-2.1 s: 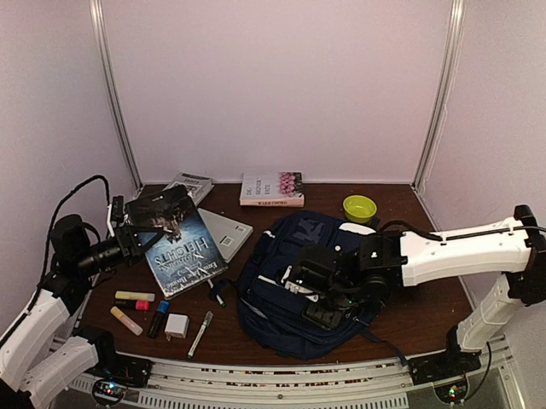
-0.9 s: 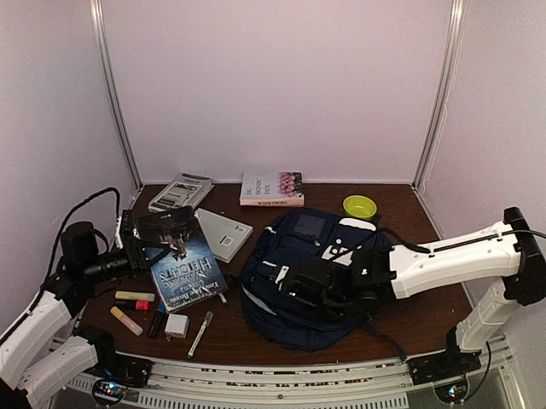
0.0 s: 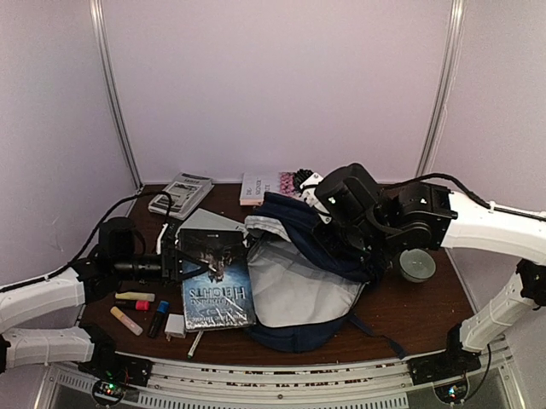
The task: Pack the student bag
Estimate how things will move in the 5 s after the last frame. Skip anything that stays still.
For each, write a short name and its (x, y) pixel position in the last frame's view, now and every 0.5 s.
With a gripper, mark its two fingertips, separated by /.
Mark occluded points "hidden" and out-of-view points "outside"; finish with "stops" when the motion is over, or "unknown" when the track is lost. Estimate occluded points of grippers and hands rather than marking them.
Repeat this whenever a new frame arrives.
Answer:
navy blue backpack: (310, 273) (304, 274) (295, 270) (295, 273) (295, 280) stops
blue Wuthering Heights book: (216, 279) (265, 280) (287, 275) (290, 280) (288, 289) stops
robot's left gripper: (205, 269)/(207, 267) (255, 270)/(258, 267) (280, 260)/(283, 256) (260, 256)/(280, 243) (165, 247)/(197, 242) (122, 239)/(148, 221) (142, 227)/(152, 199) (155, 218)/(157, 191) (157, 218)/(161, 192) (166, 219)/(167, 197) (174, 207)/(175, 187)
robot's right gripper: (318, 217)/(320, 216) (313, 219)/(314, 218) (309, 229)/(310, 228) (307, 230)/(308, 229) (306, 255)/(307, 254) (292, 275)/(293, 274) (291, 274)/(292, 273) (290, 274)/(291, 273) (288, 277)/(289, 276) stops

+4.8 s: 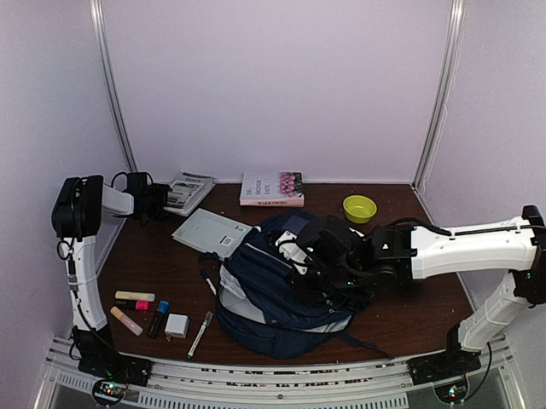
grey ianra book: (184, 193) (186, 191) (187, 189) (189, 187) (176, 200) (163, 213) (154, 231) (165, 268) (177, 277) (186, 271) (214, 278)
robot's left gripper: (171, 212)/(172, 191) (175, 197)/(176, 180) (175, 186)/(175, 183) (176, 190)/(176, 189) (167, 165)/(167, 164) (148, 189)/(148, 188) (136, 227)/(137, 227) (149, 265)/(149, 265) (158, 274)/(158, 273) (159, 253)/(159, 253) (192, 272)/(192, 271)
robot's right gripper: (287, 278)/(287, 277) (283, 283)/(284, 282) (282, 283)/(283, 282) (282, 282)/(283, 281) (286, 271)/(287, 270) (295, 248)/(296, 247) (304, 233)/(305, 233) (308, 223)/(309, 223) (308, 222)/(309, 222) (305, 224)/(307, 224) (303, 224)/(305, 223)

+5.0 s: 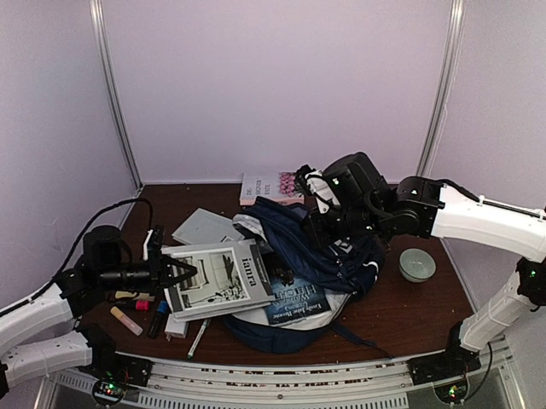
navy blue backpack: (300, 275) (300, 276) (300, 277) (300, 278) (299, 280) (299, 282) (299, 282) (299, 282) (299, 282) (304, 287) (304, 291)
grey ianra book: (217, 279) (247, 275) (257, 276) (268, 276) hidden hidden hidden hidden hidden hidden hidden
robot's left gripper: (195, 272)/(195, 271) (237, 254)/(238, 253) (237, 260)/(260, 248) (166, 251)/(200, 246) (147, 268)/(176, 260) (161, 272)/(186, 262) (171, 268)/(192, 256) (181, 263)/(200, 249) (196, 247)/(207, 235) (165, 202)/(189, 195) (175, 226)/(192, 218)
robot's right gripper: (303, 224)/(304, 224) (302, 225)/(303, 224) (302, 227)/(303, 227) (300, 230)/(301, 230) (280, 270)/(289, 263) (254, 231)/(272, 220) (241, 214)/(255, 213) (235, 211)/(250, 217) (236, 221)/(250, 227) (245, 232)/(260, 239) (229, 235)/(241, 246)

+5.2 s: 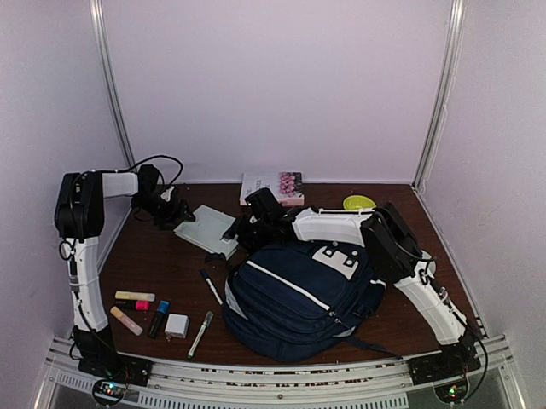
navy blue backpack: (305, 292) (313, 297) (317, 301) (325, 307) (337, 309) (346, 309) stops
pale green Great Gatsby book: (212, 232) (215, 233) (228, 219) (245, 219) (254, 228) (260, 238) (261, 245) (260, 244) (258, 238) (259, 233) (263, 239)
robot's left gripper: (182, 229)/(196, 221) (182, 231)/(194, 224) (202, 197)/(211, 190) (232, 200)/(240, 196) (251, 212)/(258, 209) (245, 242)/(254, 237) (219, 249)/(243, 245) (234, 256)/(256, 250) (236, 249)/(249, 239) (242, 259)/(253, 249) (245, 263)/(257, 254)
robot's right gripper: (225, 236)/(237, 247) (235, 245)/(247, 253) (235, 248)/(247, 256) (239, 252)/(250, 261) (258, 247)/(271, 255) (267, 223)/(280, 232) (285, 232)/(300, 239) (271, 249)/(284, 254) (271, 244)/(280, 253) (260, 229)/(265, 239) (266, 244)/(271, 246)

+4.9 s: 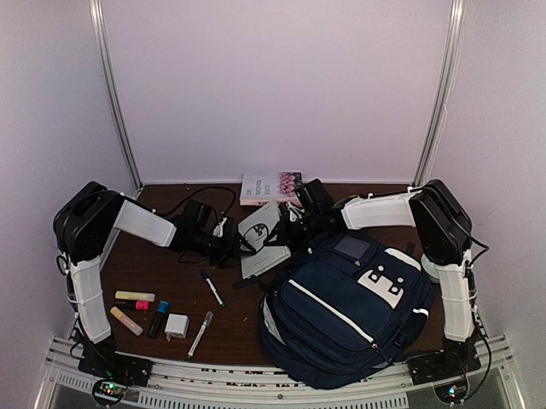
navy blue backpack: (346, 309) (346, 309) (346, 309) (346, 309) (346, 309) (346, 309) (346, 309) (346, 309) (346, 309) (344, 309) (337, 291)
pale green Great Gatsby book: (263, 239) (264, 236) (237, 197) (212, 186) (204, 210) (198, 241) (195, 252) (196, 256) (197, 258) (202, 265) (220, 280)
robot's left gripper: (244, 262)/(256, 253) (225, 234)/(244, 227) (195, 199)/(206, 195) (196, 189)/(195, 187) (190, 220)/(191, 218) (183, 258)/(185, 257) (182, 262)/(184, 262) (183, 266)/(186, 265) (184, 266)/(186, 266) (190, 273)/(192, 273) (197, 279)/(200, 279)
robot's right gripper: (265, 244)/(270, 247) (265, 239)/(270, 241) (239, 185)/(241, 189) (223, 186)/(224, 190) (279, 196)/(296, 197) (306, 312)/(321, 293) (309, 323)/(320, 304) (304, 321)/(315, 303) (308, 327)/(314, 317) (320, 282)/(321, 281) (310, 224)/(311, 224)

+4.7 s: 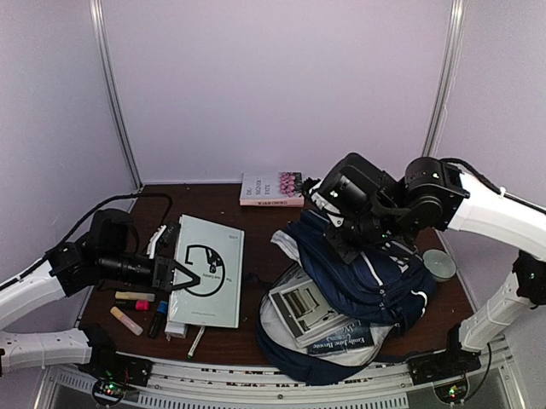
navy blue backpack: (343, 297) (331, 286) (321, 278) (316, 276) (315, 278) (314, 284) (314, 288) stops
blue Wuthering Heights book: (331, 319) (314, 311) (303, 305) (303, 303) (302, 300) hidden hidden hidden hidden hidden hidden
grey ianra book: (317, 307) (302, 299) (290, 294) (290, 292) (290, 290) hidden hidden hidden hidden hidden hidden
pale green Great Gatsby book: (206, 272) (231, 287) (264, 288) (297, 274) (301, 277) hidden hidden hidden hidden hidden hidden
robot's left gripper: (195, 280)/(198, 280) (209, 282)/(211, 282) (245, 302)/(248, 302) (289, 268)/(302, 260) (242, 250)/(267, 241) (176, 236)/(206, 235) (176, 231)/(208, 231) (210, 190)/(227, 174) (228, 187)/(237, 167) (244, 198)/(249, 178) (247, 196)/(252, 180)
robot's right gripper: (329, 237)/(330, 236) (307, 211)/(308, 210) (308, 211)/(309, 210) (309, 214)/(310, 213) (309, 217)/(310, 217) (296, 245)/(302, 239) (296, 191)/(323, 185) (294, 175)/(308, 186) (298, 171)/(306, 186) (303, 180)/(307, 195) (303, 190)/(309, 202)

